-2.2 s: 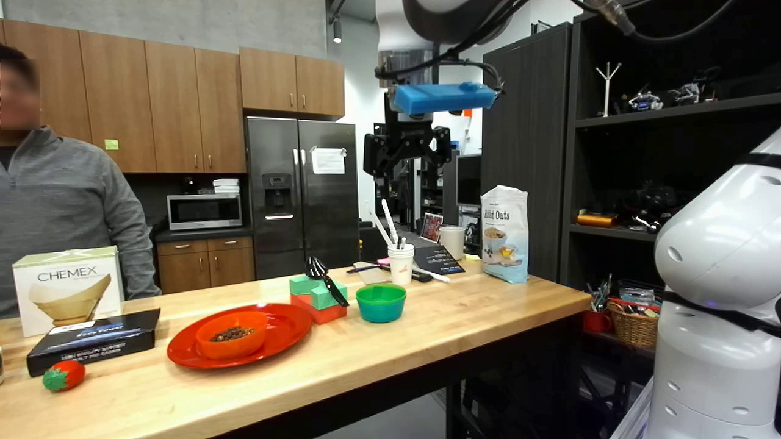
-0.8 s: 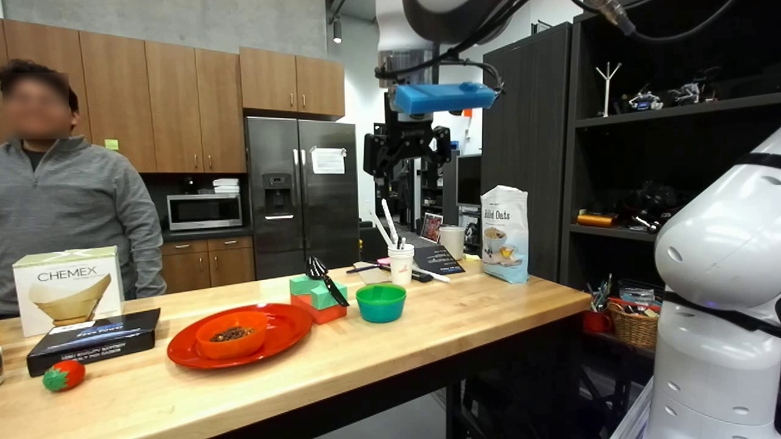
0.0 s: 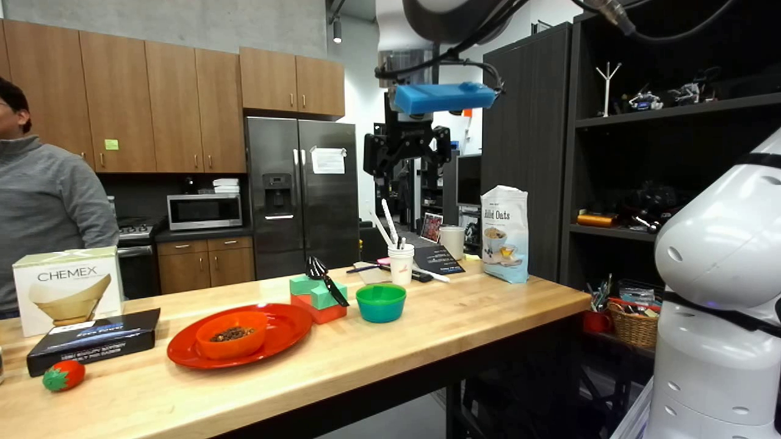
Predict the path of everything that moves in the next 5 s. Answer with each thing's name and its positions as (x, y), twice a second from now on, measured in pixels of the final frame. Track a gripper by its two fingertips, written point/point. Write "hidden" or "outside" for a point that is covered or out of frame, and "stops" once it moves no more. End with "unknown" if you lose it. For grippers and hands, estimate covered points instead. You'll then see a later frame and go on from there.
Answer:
gripper: (429, 192)/(386, 201) (429, 192)/(386, 201) (429, 192)/(386, 201) (429, 192)/(386, 201) (429, 192)/(387, 203) (423, 194)/(390, 204) (435, 211)/(407, 217) (423, 245)/(395, 255) (416, 260)/(389, 271) (398, 261)/(373, 273) (379, 250)/(351, 259)

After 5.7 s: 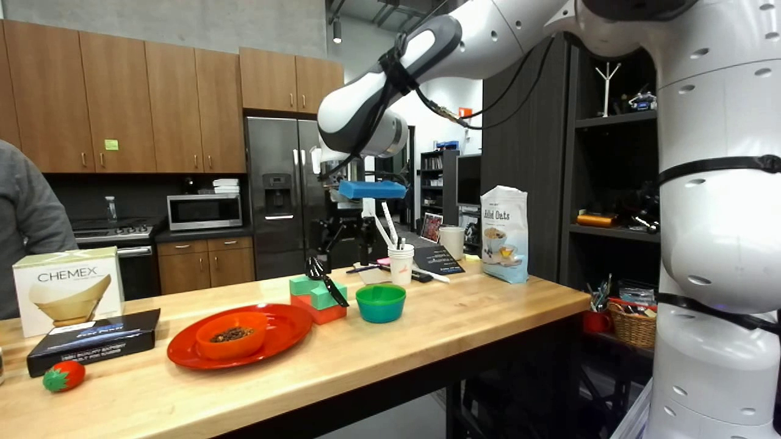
gripper: (363, 268)/(329, 275) (362, 280)/(327, 287) (361, 283)/(326, 291) (361, 284)/(326, 292) (361, 287)/(326, 295) (360, 279)/(327, 285) (350, 282)/(317, 284) (353, 292)/(320, 294) (359, 295)/(326, 299) (359, 299)/(327, 304) (351, 294)/(320, 299)

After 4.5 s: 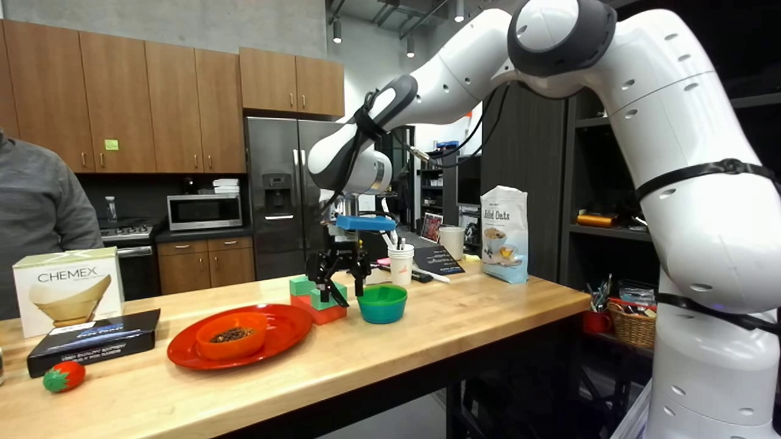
black slotted spoon: (325, 279) (326, 282) (326, 283) (325, 276) (325, 262) (309, 243) (301, 237) (297, 238) stops
gripper: (358, 298)/(327, 304) (351, 294)/(320, 299) (343, 303)/(327, 306) (337, 302)/(336, 302) (338, 288)/(337, 288) (328, 266)/(327, 266) (318, 258)/(316, 258) (321, 254)/(320, 253) stops

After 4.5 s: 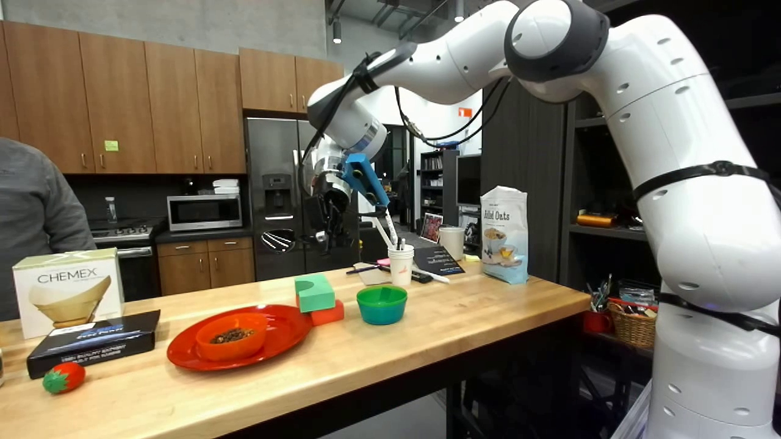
black slotted spoon: (295, 240) (294, 243) (293, 245) (293, 246) (291, 251) (284, 271) (283, 278) (279, 279) (275, 280) (275, 289) (250, 331)
gripper: (325, 257)/(324, 256) (325, 257)/(324, 256) (324, 263)/(323, 262) (324, 263)/(323, 262) (323, 268)/(322, 267) (314, 287)/(313, 287) (317, 294)/(316, 293) (312, 292)/(312, 292) (317, 295)/(317, 294) (322, 300)/(322, 300) (307, 336)/(306, 337)

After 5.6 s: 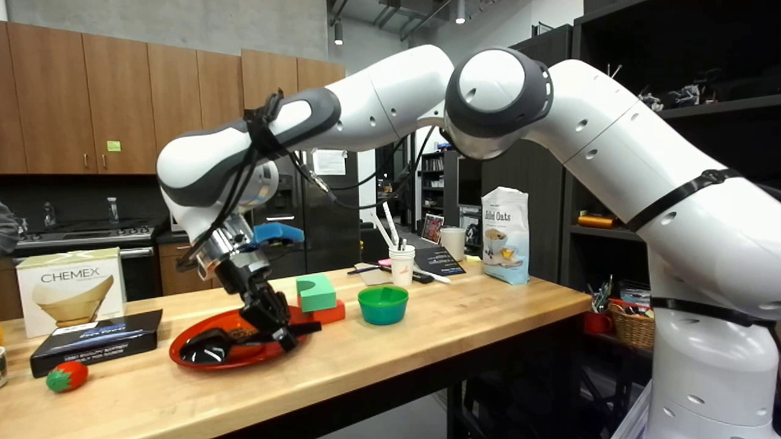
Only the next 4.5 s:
black slotted spoon: (239, 341) (278, 262) (286, 256) (286, 270) (281, 277) (275, 281) (270, 288) (274, 302) (274, 304) (269, 299)
gripper: (295, 348)/(294, 349) (328, 258)/(328, 258) (333, 268)/(332, 269) (332, 279)/(332, 279) (327, 282)/(327, 282) (320, 289)/(319, 289) (316, 295)/(316, 295) (326, 307)/(325, 307) (325, 307)/(325, 307) (318, 303)/(318, 303)

